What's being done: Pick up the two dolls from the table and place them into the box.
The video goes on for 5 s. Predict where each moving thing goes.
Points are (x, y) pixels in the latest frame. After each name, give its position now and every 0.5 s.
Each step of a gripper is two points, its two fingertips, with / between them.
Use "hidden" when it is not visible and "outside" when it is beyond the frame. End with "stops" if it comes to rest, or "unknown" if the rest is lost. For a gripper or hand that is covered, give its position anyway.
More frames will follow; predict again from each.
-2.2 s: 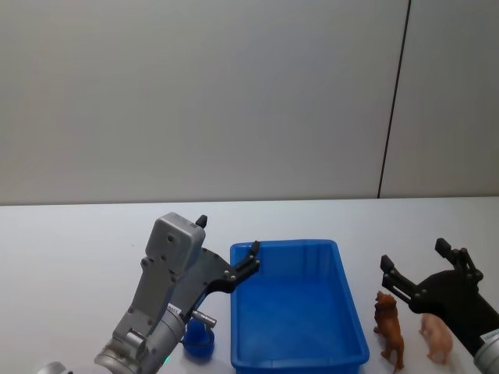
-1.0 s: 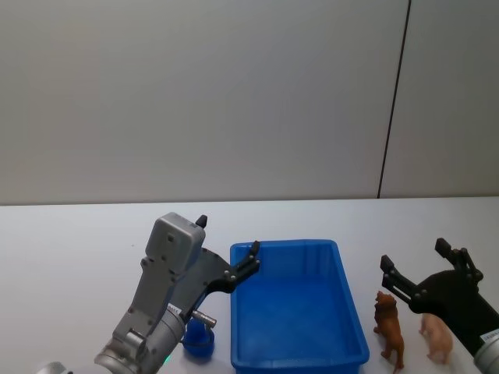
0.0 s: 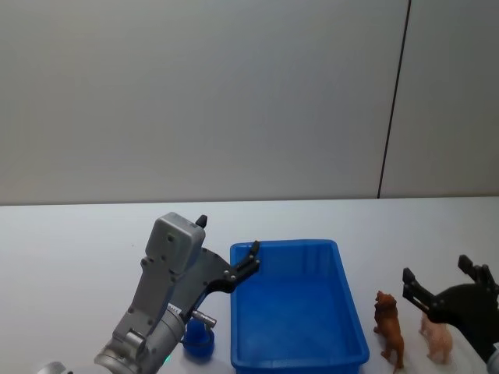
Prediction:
pink toy pig: (436, 330) (436, 330) (436, 330) (436, 329) (434, 322) (408, 293) (356, 306) (316, 333) (313, 337) (310, 340) (310, 340)
robot's right gripper: (406, 275)/(459, 261) (416, 305)/(468, 293) (424, 329)/(476, 319) (428, 339)/(461, 332) (428, 338)/(447, 333) (405, 306)/(424, 300) (354, 290)/(373, 281) (298, 296)/(333, 273) (314, 288)/(360, 263) (353, 292)/(402, 272) (375, 311)/(425, 294)

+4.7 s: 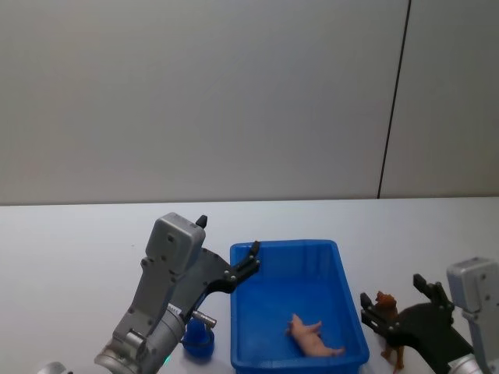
pink toy pig: (310, 340) (310, 340) (310, 340) (310, 340) (310, 340) (310, 340) (305, 341) (286, 344) stops
brown toy lion: (389, 326) (389, 326) (389, 326) (390, 313) (386, 295) (364, 256) (318, 258) (273, 294) stops
robot's left gripper: (203, 219)/(252, 244) (203, 219)/(252, 244) (203, 219)/(252, 244) (203, 219)/(252, 244) (203, 219)/(252, 244) (203, 219)/(252, 244) (203, 219)/(252, 244) (203, 219)/(252, 244) (203, 219)/(252, 244) (200, 221)/(250, 246) (177, 236)/(227, 258)
robot's right gripper: (364, 299)/(414, 280) (378, 322)/(427, 305) (375, 345)/(416, 330) (381, 347)/(400, 340) (388, 316)/(401, 311) (361, 279)/(374, 273) (322, 269)/(340, 260) (312, 269)/(350, 250) (345, 269)/(393, 251) (370, 272)/(420, 256) (377, 272)/(428, 257)

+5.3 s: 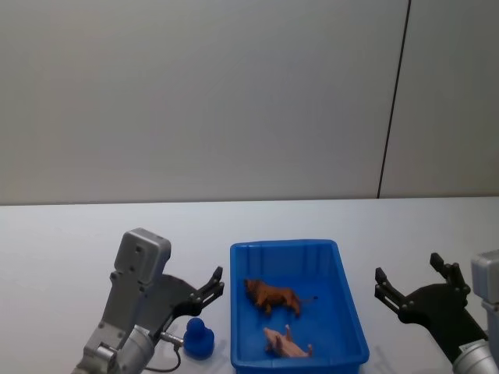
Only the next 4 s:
blue toy duck: (199, 339) (199, 339) (199, 339) (197, 338) (196, 329) (208, 300) (235, 269) (251, 305) (259, 337)
robot's left gripper: (166, 253)/(215, 272) (163, 281)/(209, 299) (166, 297)/(210, 315) (172, 311)/(204, 326) (184, 314)/(198, 320) (199, 287)/(209, 292) (227, 252)/(234, 257) (251, 234)/(276, 252) (253, 226)/(295, 257)

